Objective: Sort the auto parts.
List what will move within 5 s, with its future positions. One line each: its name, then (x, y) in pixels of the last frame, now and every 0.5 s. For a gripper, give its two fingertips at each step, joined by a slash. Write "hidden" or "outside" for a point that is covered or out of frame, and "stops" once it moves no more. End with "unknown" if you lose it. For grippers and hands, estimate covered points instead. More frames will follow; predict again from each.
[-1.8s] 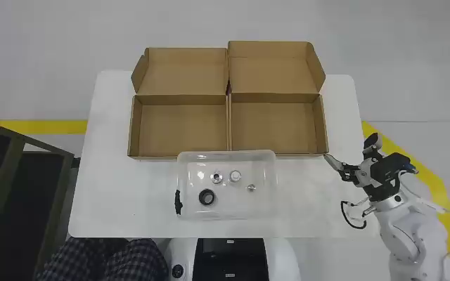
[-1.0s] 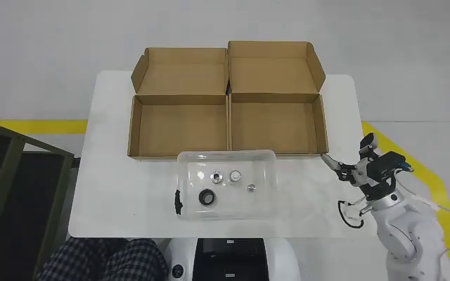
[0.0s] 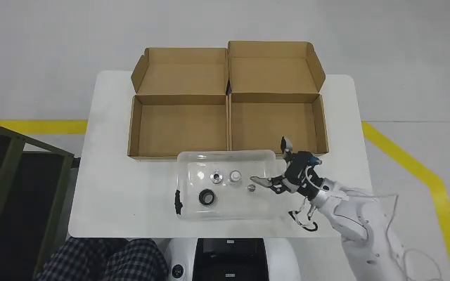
white spray bottle: (236, 177) (236, 177) (236, 177) (235, 177) (233, 174) (229, 164) (240, 149) (260, 133) (272, 126) (269, 123) (255, 120)
robot's right gripper: (250, 182)/(277, 141) (230, 199)/(248, 155) (227, 200)/(243, 160) (228, 187)/(235, 170) (227, 183)/(232, 170) (220, 176)/(226, 160) (234, 155)/(242, 137) (255, 141)/(262, 122) (269, 133)/(277, 114) (261, 131)/(268, 114) (237, 130)/(246, 117)

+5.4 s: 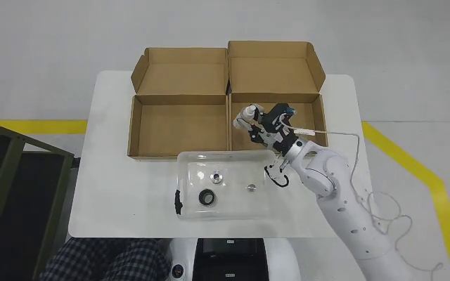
robot's right gripper: (237, 120)/(247, 110) (239, 114)/(248, 106) (235, 117)/(244, 110) (233, 120)/(248, 106) (236, 120)/(256, 99) (231, 166)/(248, 132) (245, 192)/(255, 157) (247, 196)/(254, 164) (245, 201)/(250, 171) (246, 197)/(249, 177) (245, 190)/(246, 183)

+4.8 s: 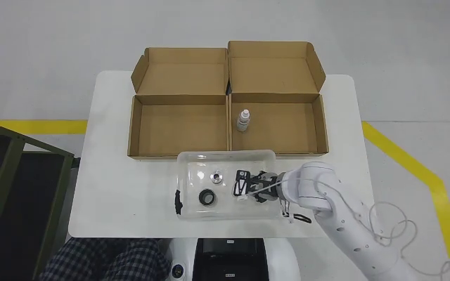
small yellowish part with metal top: hidden hidden (231, 166) (231, 142) (249, 123) (258, 116) (253, 119) (255, 124) (263, 126) (262, 125) (256, 128)
robot's right gripper: (246, 190)/(247, 184) (241, 186)/(242, 179) (227, 170)/(229, 162) (225, 146)/(228, 137) (251, 125)/(255, 116) (260, 118)/(264, 109) (251, 122)/(255, 113) (241, 130)/(245, 123) (259, 127)/(262, 122) (257, 123)/(261, 119) (252, 128)/(256, 123)

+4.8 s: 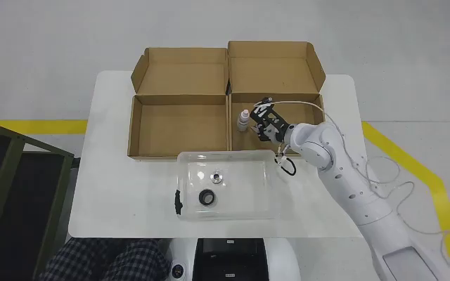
robot's right gripper: (251, 127)/(255, 123) (250, 129)/(254, 125) (248, 129)/(262, 114) (248, 138)/(263, 118) (230, 179)/(241, 152) (221, 190)/(229, 167) (220, 191)/(227, 169) (215, 190)/(222, 169) (210, 188)/(217, 167) (211, 182)/(214, 172) (208, 178)/(212, 167)

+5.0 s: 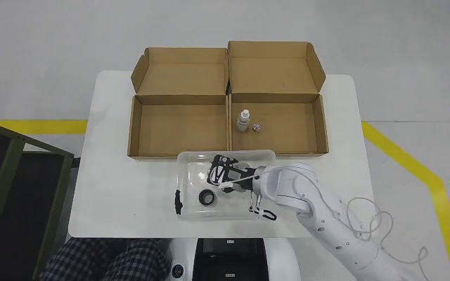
metal cylindrical bushing: (214, 173) (224, 156) (234, 138) (255, 126) (266, 123) (258, 127) (233, 133) (218, 135) (212, 135) stops
robot's right gripper: (208, 178)/(212, 167) (201, 173)/(205, 160) (217, 148)/(223, 134) (249, 132)/(257, 117) (262, 129)/(269, 115) (256, 132)/(263, 117) (223, 140)/(229, 127) (206, 143)/(211, 132) stops

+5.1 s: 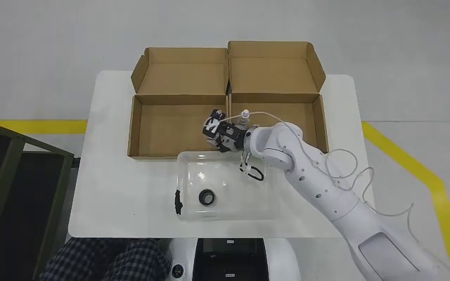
black ring: (207, 197) (207, 197) (207, 197) (207, 197) (207, 197) (207, 197) (207, 197) (204, 200) (203, 199) (202, 195) (203, 189)
robot's right gripper: (208, 141)/(212, 132) (206, 144)/(213, 130) (202, 140)/(209, 124) (201, 171)/(205, 150) (209, 195)/(210, 173) (219, 203)/(219, 181) (215, 207)/(215, 186) (207, 213)/(205, 190) (202, 215)/(200, 185) (201, 207)/(200, 186) (202, 202)/(202, 180)

